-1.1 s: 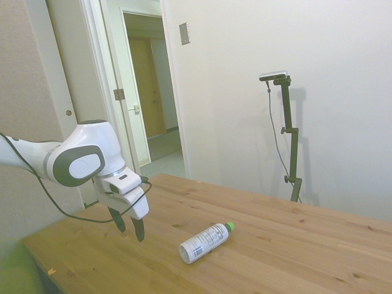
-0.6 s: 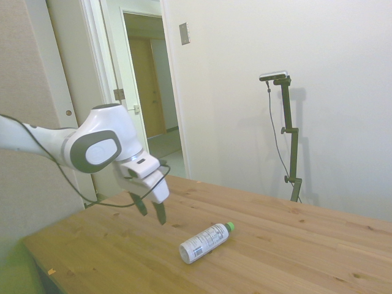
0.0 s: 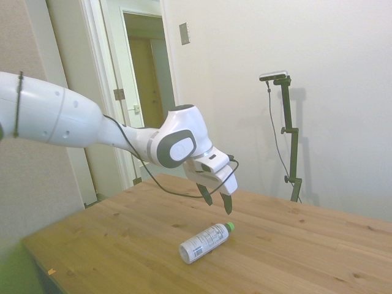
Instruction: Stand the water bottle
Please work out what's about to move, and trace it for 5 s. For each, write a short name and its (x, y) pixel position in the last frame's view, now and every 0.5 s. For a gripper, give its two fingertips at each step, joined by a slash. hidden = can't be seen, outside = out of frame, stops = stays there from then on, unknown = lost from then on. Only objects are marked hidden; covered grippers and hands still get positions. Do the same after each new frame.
white bottle with green cap: (206, 243) (205, 242) (205, 242) (205, 242) (203, 240) (203, 214) (206, 194) (211, 181) (212, 171) (208, 174) (207, 178)
gripper: (228, 211)/(211, 203) (235, 228)/(219, 219) (232, 234)/(217, 225) (231, 235)/(220, 228) (228, 227)/(224, 224) (219, 191)/(214, 190) (214, 162)/(210, 161) (219, 155)/(216, 155) (211, 148)/(208, 148) (207, 149)/(204, 149) (207, 158)/(204, 157)

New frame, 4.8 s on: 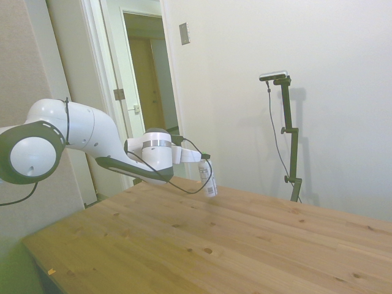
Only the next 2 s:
gripper: (207, 156)/(204, 155) (208, 158)/(205, 157) (210, 161)/(207, 160) (211, 162)/(208, 161) (214, 161)/(206, 159)

